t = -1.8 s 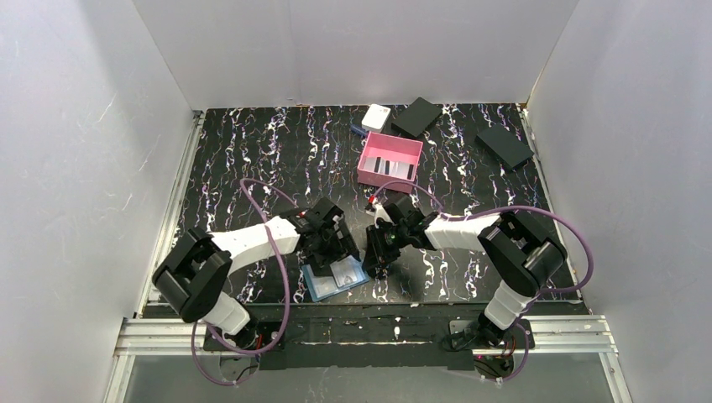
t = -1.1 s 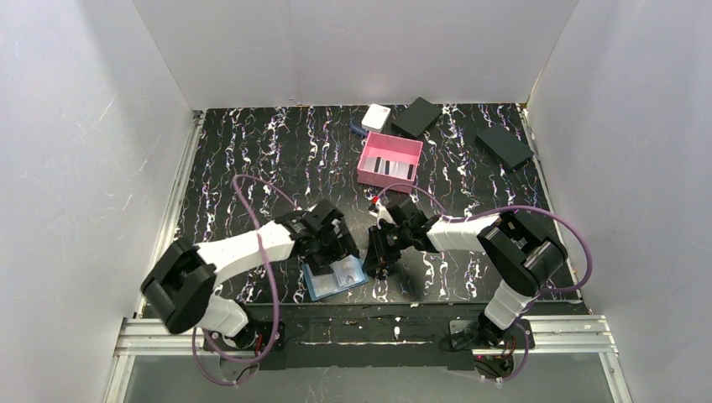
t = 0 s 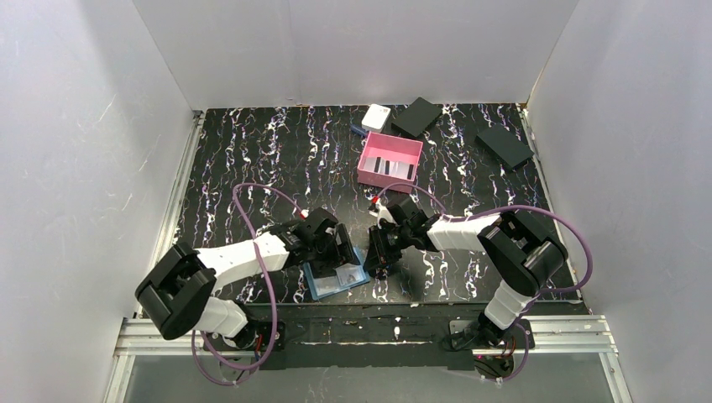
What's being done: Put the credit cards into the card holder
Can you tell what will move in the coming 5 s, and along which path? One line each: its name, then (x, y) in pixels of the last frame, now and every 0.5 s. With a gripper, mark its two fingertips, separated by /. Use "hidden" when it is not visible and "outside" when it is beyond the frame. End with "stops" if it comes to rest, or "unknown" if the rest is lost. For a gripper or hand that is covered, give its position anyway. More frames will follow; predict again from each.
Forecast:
blue card holder: (337, 275) (339, 274) (340, 274) (337, 276) (339, 274) (341, 272) (348, 263) (352, 254) stops
robot's left gripper: (339, 272)/(359, 264) (344, 270)/(366, 265) (343, 269)/(368, 264) (332, 258)/(359, 254) (309, 265)/(339, 262) (306, 269)/(334, 265) (305, 267)/(332, 263) (329, 288)/(344, 282) (311, 279)/(324, 274) (304, 280)/(317, 275) (301, 280)/(316, 275)
robot's right gripper: (363, 269)/(366, 269) (362, 270)/(365, 269) (362, 269)/(366, 269) (363, 262)/(372, 260) (365, 252)/(383, 247) (369, 254)/(372, 253) (370, 235)/(370, 235) (363, 234)/(363, 234) (331, 246)/(332, 246) (322, 258)/(327, 258) (327, 256)/(348, 244)

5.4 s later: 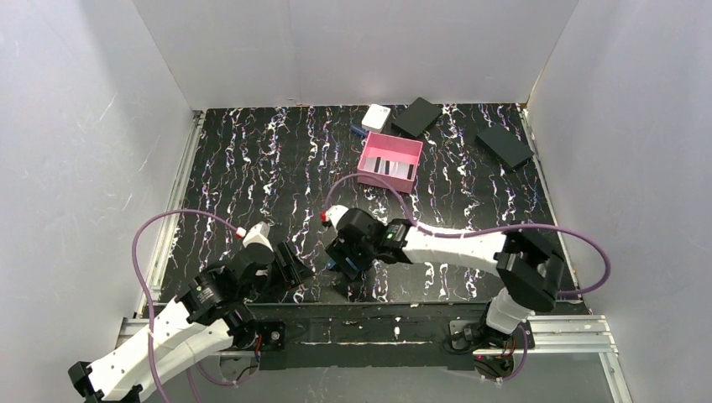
blue card holder: (350, 257) (349, 252) (349, 253) (357, 248) (360, 250) (364, 251) (381, 249) stops
robot's left gripper: (297, 280)/(313, 273) (294, 282)/(310, 276) (292, 284)/(309, 277) (314, 277)/(329, 270) (333, 273)/(338, 270) (347, 265)/(352, 262) (368, 257)/(372, 255) (384, 252)/(389, 249) (358, 260)/(369, 256) (390, 241)/(393, 240) (381, 257)/(381, 257)
robot's right gripper: (343, 271)/(360, 252) (343, 271)/(356, 255) (347, 260)/(348, 259) (355, 255)/(355, 255) (365, 252)/(365, 252) (373, 253)/(373, 253) (388, 254)/(388, 254) (392, 256)/(392, 257) (380, 260)/(392, 261) (402, 242)/(412, 246) (398, 249)/(408, 255)

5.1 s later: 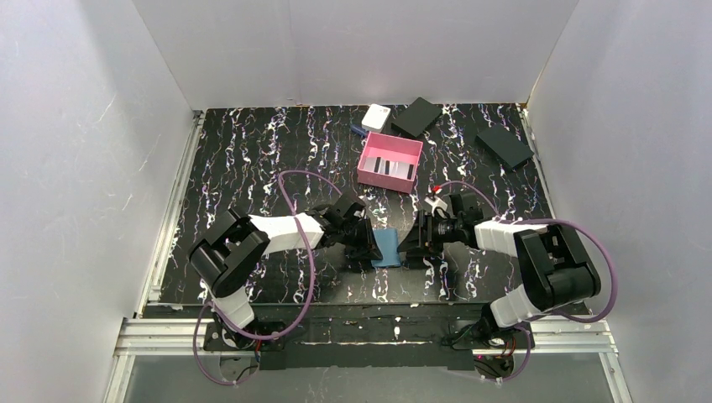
blue card holder: (385, 248) (383, 247) (380, 223) hidden hidden (363, 258) stops
robot's left gripper: (381, 258)/(381, 258) (379, 258)/(379, 258) (357, 243)/(365, 242) (299, 253)/(319, 249) (270, 268)/(289, 260) (316, 266)/(326, 261) (357, 255)/(360, 253) (357, 249)/(360, 247) stops
robot's right gripper: (397, 249)/(407, 254) (386, 250)/(391, 252) (389, 225)/(390, 225) (375, 232)/(377, 231) (343, 269)/(359, 252) (369, 227)/(381, 222) (382, 233)/(390, 231) (378, 236)/(384, 235) (377, 240)/(382, 239) (374, 238)/(380, 237) (375, 236)/(376, 236)

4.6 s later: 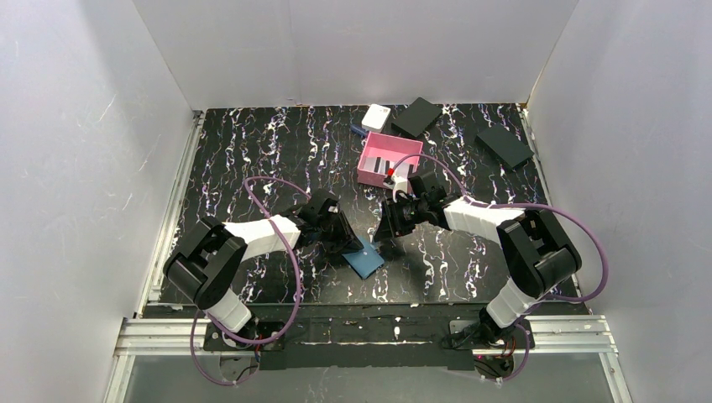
robot's left gripper: (360, 249)/(362, 247) (360, 249)/(362, 248) (360, 249)/(362, 248) (360, 249)/(360, 249) (360, 249)/(360, 249) (360, 249)/(360, 249) (353, 250)/(354, 249) (335, 268)/(338, 266) (342, 274)/(343, 273) (347, 275)/(348, 274) (350, 275)/(352, 274)
robot's right gripper: (374, 238)/(381, 237) (375, 236)/(375, 236) (368, 251)/(368, 251) (366, 254)/(366, 254) (365, 255)/(365, 255) (364, 257)/(364, 257) (358, 262)/(358, 262) stops

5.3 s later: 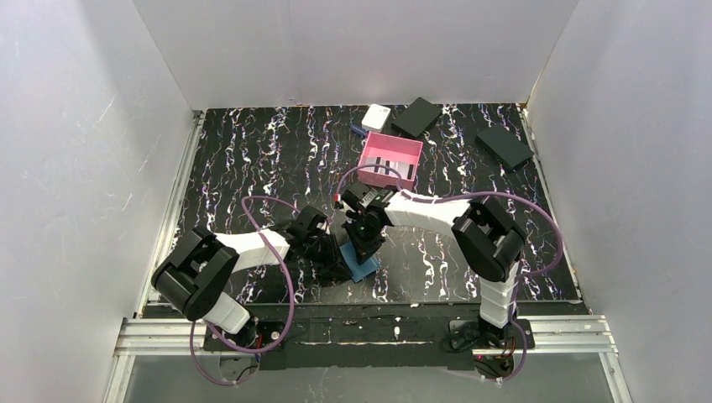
blue card holder: (358, 260) (358, 260) (358, 260) (358, 260) (357, 253) (355, 245) stops
robot's left gripper: (350, 275)/(352, 274) (350, 275)/(352, 274) (350, 274)/(351, 274) (349, 273)/(350, 273) (343, 269)/(344, 269) (334, 270)/(336, 270) (331, 271)/(333, 270) (331, 270)/(333, 270) (328, 270)/(331, 269) (324, 272)/(327, 271) (321, 271)/(330, 268)
robot's right gripper: (361, 266)/(361, 266) (358, 264)/(359, 264) (359, 265)/(359, 265) (362, 266)/(362, 266) (349, 243)/(360, 235) (361, 238)/(363, 237) (353, 235)/(355, 234) (354, 240)/(357, 238) (354, 243)/(357, 242) (345, 240)/(358, 234) (374, 259)/(395, 260)

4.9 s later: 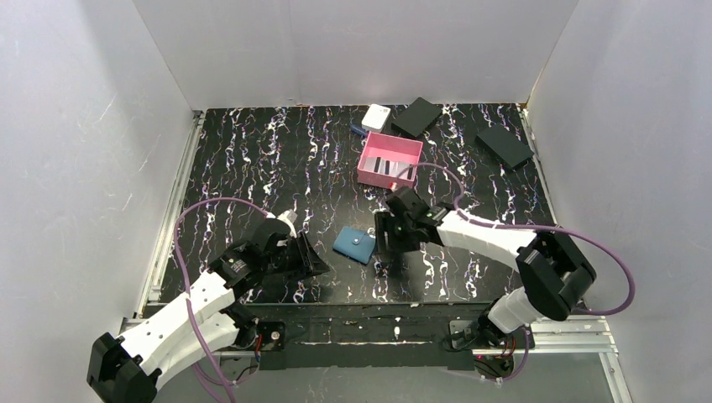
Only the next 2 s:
blue card holder: (355, 245) (348, 239) (303, 201) stops
robot's left gripper: (323, 271)/(328, 269) (317, 266)/(332, 260) (301, 252)/(316, 248) (259, 224)/(282, 221) (206, 192)/(237, 190)
robot's right gripper: (374, 252)/(396, 252) (354, 250)/(364, 254) (315, 192)/(326, 195) (347, 170)/(377, 161) (437, 121)/(480, 117)

